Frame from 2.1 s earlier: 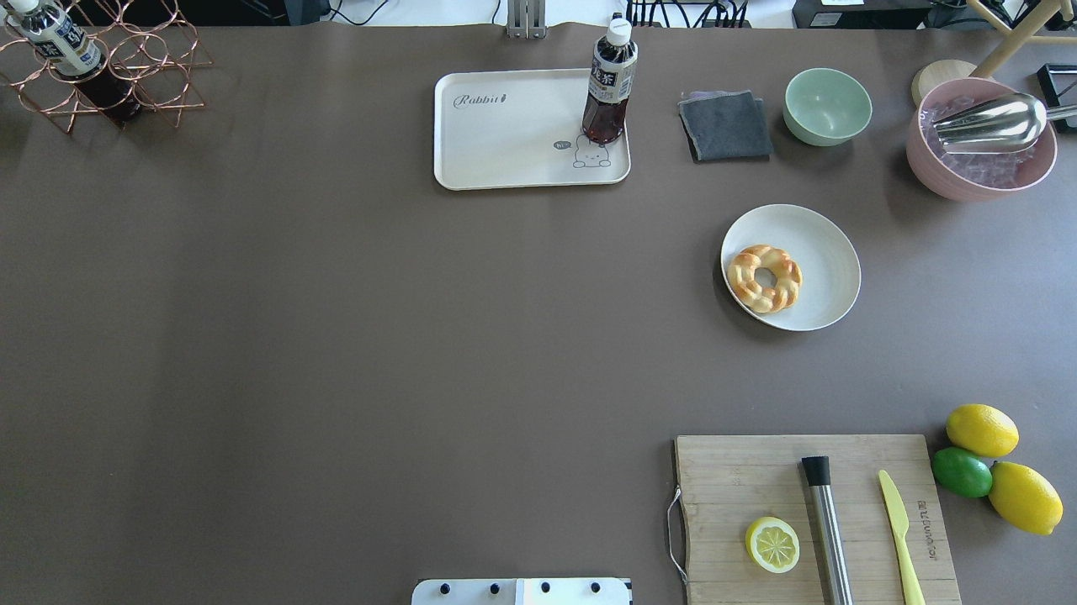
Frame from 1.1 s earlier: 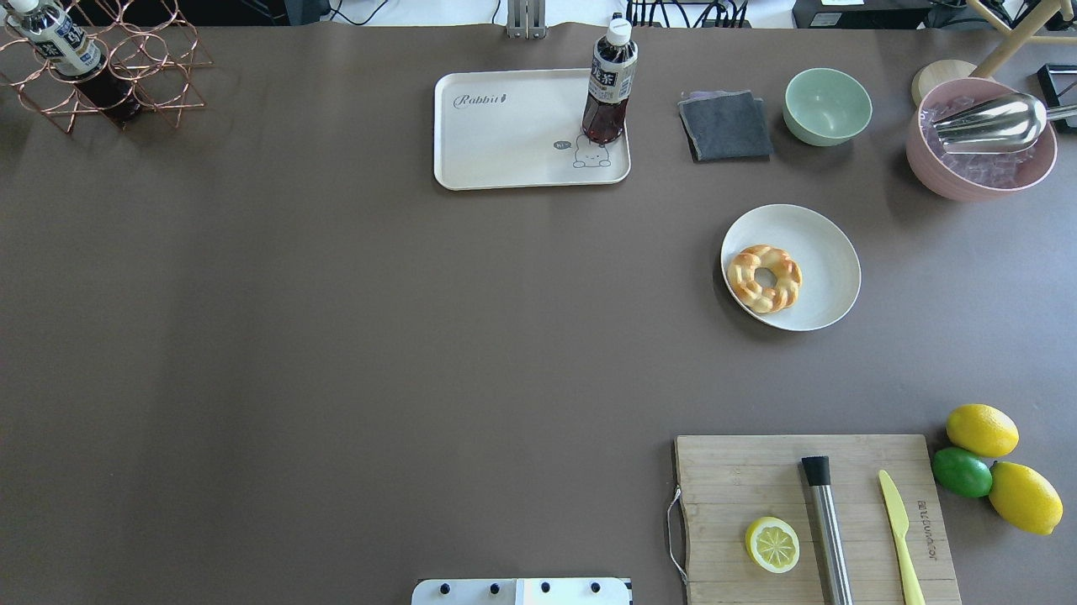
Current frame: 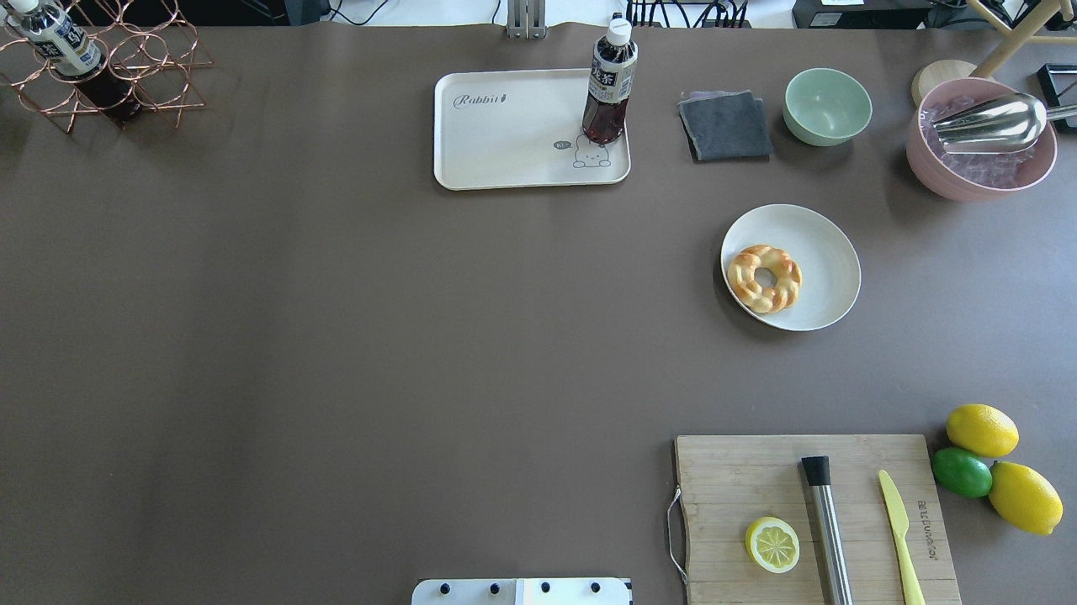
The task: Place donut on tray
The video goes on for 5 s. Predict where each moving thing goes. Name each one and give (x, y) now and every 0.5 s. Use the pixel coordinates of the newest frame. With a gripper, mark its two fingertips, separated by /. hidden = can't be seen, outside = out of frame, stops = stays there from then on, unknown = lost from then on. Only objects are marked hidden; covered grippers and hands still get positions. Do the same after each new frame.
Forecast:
white round plate: (791, 267) (791, 267) (791, 267) (791, 267) (791, 267) (791, 267) (791, 267) (791, 267) (791, 267) (773, 263) (752, 257)
golden braided donut: (764, 279) (764, 279) (764, 279) (764, 279) (764, 279) (764, 279) (764, 279) (764, 279) (764, 279) (747, 276) (727, 272)
robot's right gripper: outside outside outside outside (941, 242)/(997, 235) (866, 257)/(921, 251) (839, 263)/(883, 265) (832, 269)/(869, 273) (840, 275)/(871, 278) (843, 272)/(845, 272) (771, 246)/(772, 246)

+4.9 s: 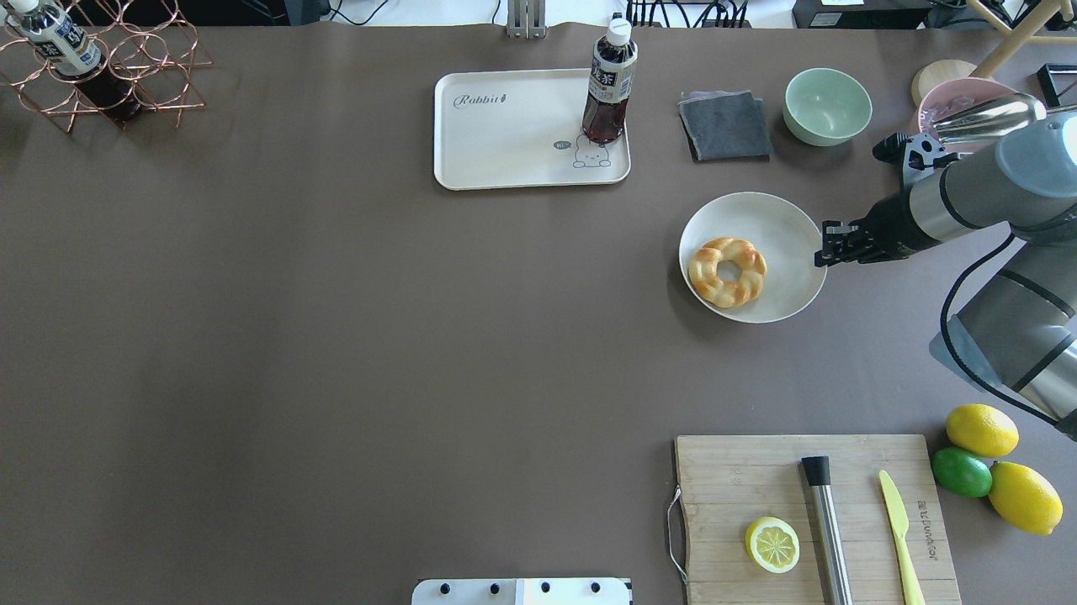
white round plate: (752, 257) (644, 244) (414, 215) (338, 217) (317, 220) (297, 214) (288, 208) (287, 201) (287, 195) stops
golden braided donut: (727, 272) (620, 258) (390, 226) (318, 226) (297, 228) (277, 224) (269, 217) (268, 210) (268, 205) stops
robot's left gripper: outside outside (4, 162)/(48, 146) (87, 163)/(128, 148) (145, 171)/(182, 157) (189, 193)/(221, 183) (203, 203)/(226, 196) (206, 204)/(223, 200) (211, 204)/(219, 202) stops
robot's right gripper: (787, 250)/(789, 251) (627, 230)/(628, 231) (478, 236)/(480, 237) (408, 250)/(411, 251) (394, 248)/(397, 249) (377, 242)/(379, 243) (371, 236)/(374, 237) (373, 228)/(375, 230) (374, 222)/(376, 223) (373, 221)/(375, 223) (362, 217)/(386, 228)

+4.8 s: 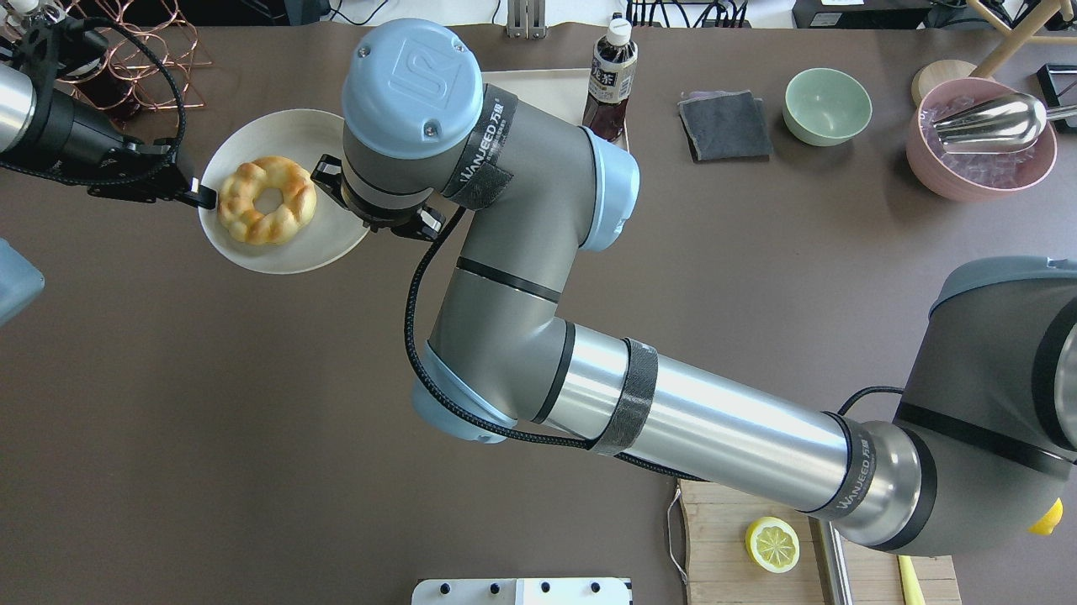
white round plate: (286, 192) (292, 184) (328, 142) (387, 94) (442, 80) (488, 101) (516, 114) stops
golden braided donut: (268, 200) (274, 195) (308, 154) (366, 104) (422, 92) (471, 114) (501, 129) stops
robot's left gripper: (215, 202)/(217, 201) (221, 200)/(223, 200) (259, 158)/(261, 158) (319, 104)/(321, 104) (395, 94)/(396, 93) (448, 126)/(449, 125) (456, 127)/(474, 120) (357, 115)/(410, 98) (174, 115)/(233, 108) outside/(0, 122) outside
robot's right gripper: (372, 223)/(376, 225) (344, 200)/(402, 228) (380, 181)/(459, 214) (539, 173)/(614, 187) (719, 162)/(788, 156) (867, 169)/(930, 153) (945, 189)/(1006, 168) (982, 201)/(1043, 182) outside outside outside

